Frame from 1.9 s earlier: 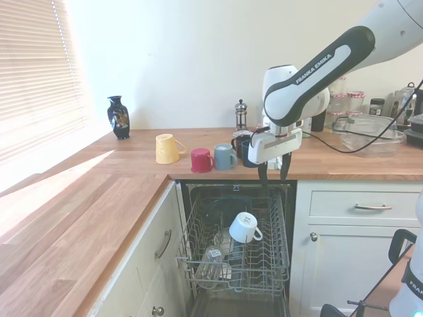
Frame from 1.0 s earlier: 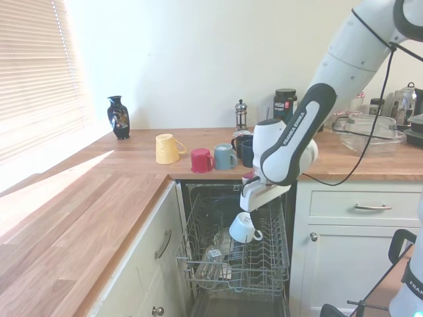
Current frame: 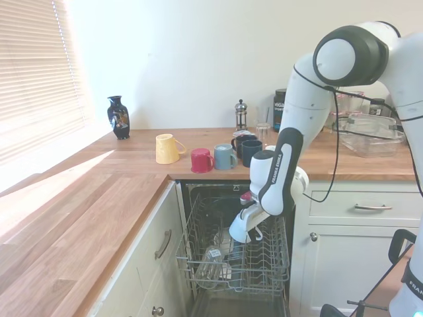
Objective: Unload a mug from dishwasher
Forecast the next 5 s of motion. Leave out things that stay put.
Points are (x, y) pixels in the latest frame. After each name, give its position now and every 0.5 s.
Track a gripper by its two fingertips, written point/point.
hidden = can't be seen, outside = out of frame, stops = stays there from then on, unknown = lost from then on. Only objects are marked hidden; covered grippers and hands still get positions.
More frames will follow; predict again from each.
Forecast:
white mug: (245, 228) (245, 228) (245, 228) (246, 227) (245, 225) (241, 222) (241, 223) (237, 219) (234, 215) (232, 208) (237, 194)
gripper: (268, 231)/(253, 243) (264, 230)/(251, 241) (256, 233)/(244, 244) (255, 235)/(243, 246) (255, 233)/(244, 243) (252, 232)/(246, 237) (249, 235)/(247, 236) (249, 230)/(247, 232) (244, 224)/(242, 225) (243, 219)/(241, 220) (249, 205)/(248, 206)

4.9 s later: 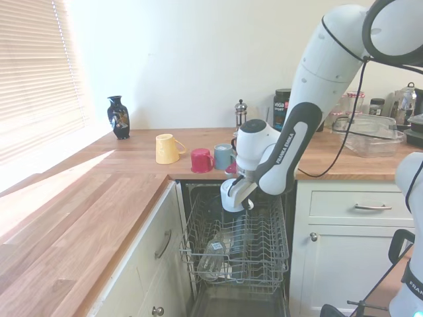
white mug: (235, 197) (243, 184) (253, 171) (262, 160) (275, 161) (289, 161) (302, 162) (300, 158) (295, 153) (295, 153) (296, 156)
gripper: (247, 207)/(246, 209) (254, 196)/(252, 198) (261, 189)/(260, 190) (272, 173)/(270, 174) (287, 175)/(285, 175) (300, 174)/(298, 175) (312, 177)/(310, 177) (311, 167)/(309, 168) (305, 164)/(303, 165) (304, 164)/(302, 164) (307, 161)/(300, 163)

